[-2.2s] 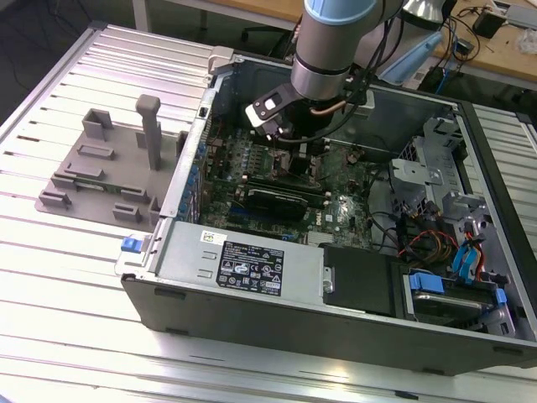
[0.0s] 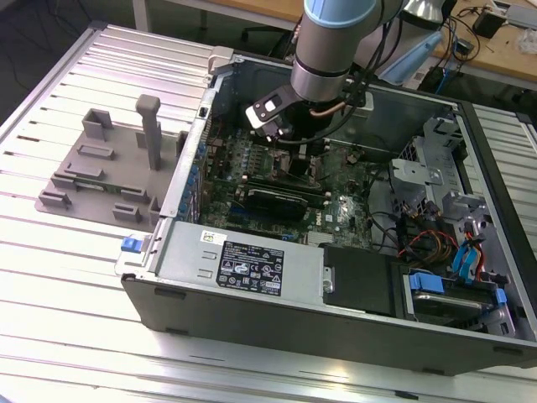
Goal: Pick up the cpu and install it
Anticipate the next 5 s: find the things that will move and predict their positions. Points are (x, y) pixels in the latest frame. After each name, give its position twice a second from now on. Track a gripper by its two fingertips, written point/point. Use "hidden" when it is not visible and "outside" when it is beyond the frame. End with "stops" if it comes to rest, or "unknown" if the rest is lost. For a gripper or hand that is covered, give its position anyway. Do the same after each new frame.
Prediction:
robot gripper: (294, 175)/(298, 157) (294, 177)/(298, 156) (295, 176)/(298, 154) (295, 173)/(300, 149) (297, 166)/(301, 145) (299, 160)/(302, 143) (300, 157)/(302, 144) (301, 154)/(302, 146) (301, 153)/(302, 148) (299, 156)/(300, 151) (298, 159)/(299, 154)

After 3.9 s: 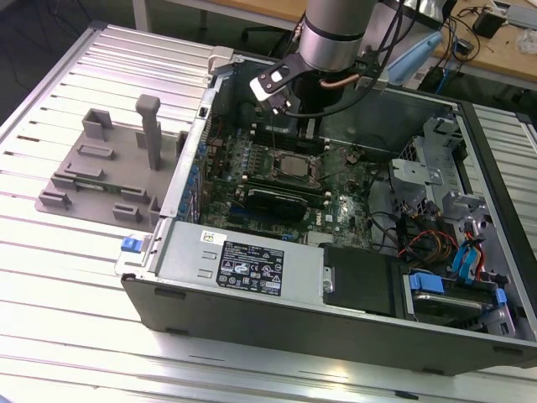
robot gripper: (301, 152)/(302, 147) (300, 155)/(301, 150) (298, 158)/(299, 153) (297, 161)/(298, 156) (295, 165)/(296, 160) (295, 165)/(296, 160) (295, 166)/(296, 161) (295, 167)/(296, 162) (295, 168)/(295, 163) (296, 164)/(297, 159) (300, 155)/(301, 150)

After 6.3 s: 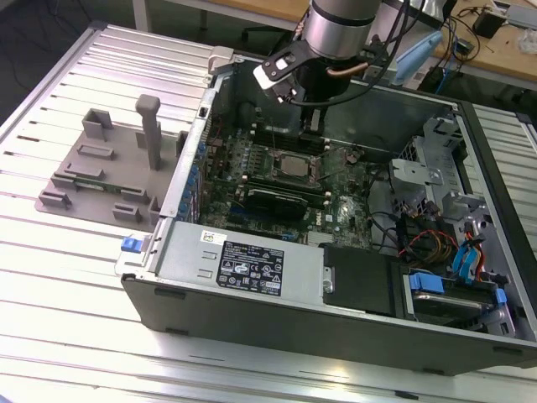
robot gripper: (305, 144)/(305, 139) (305, 144)/(306, 139) (305, 144)/(306, 139) (309, 144)/(310, 139) (315, 146)/(316, 141) (322, 147)/(323, 142) (328, 148)/(329, 143) (334, 150)/(335, 145) (340, 153)/(341, 148) (346, 157)/(347, 152) (353, 160)/(353, 155)

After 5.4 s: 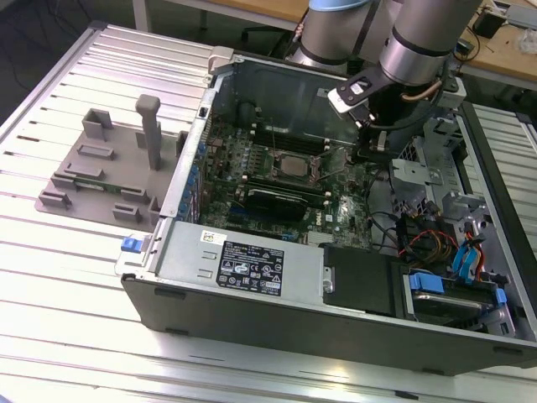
metal CPU socket cover frame: (331, 163) (331, 163) (331, 163) (330, 161) (329, 160) (327, 158) (325, 156) (324, 155) stops
robot gripper: (357, 163)/(358, 158) (356, 164)/(357, 159) (354, 165)/(355, 160) (351, 164)/(351, 159) (347, 162)/(348, 157) (344, 160)/(344, 155) (340, 158)/(341, 153) (339, 157)/(340, 152) (336, 156)/(337, 151) stops

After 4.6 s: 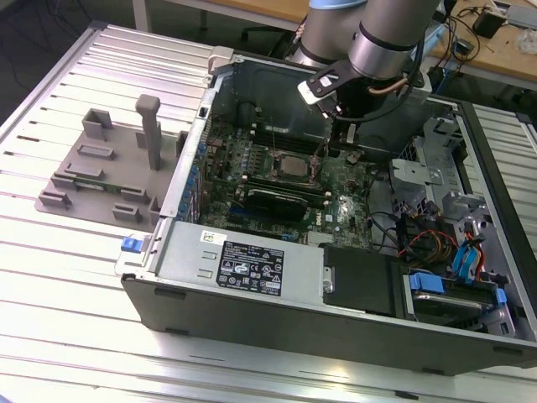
metal CPU socket cover frame: (321, 154) (320, 153) (316, 152) (307, 154) (298, 157) (297, 159) (296, 160) (296, 160) (295, 161) stops
robot gripper: (333, 156)/(334, 151) (332, 156)/(333, 151) (328, 155)/(329, 150) (323, 155)/(323, 150) (317, 155)/(318, 150) (310, 157)/(311, 152) (305, 159)/(306, 154) (300, 160)/(301, 155) (298, 165)/(299, 160) stops

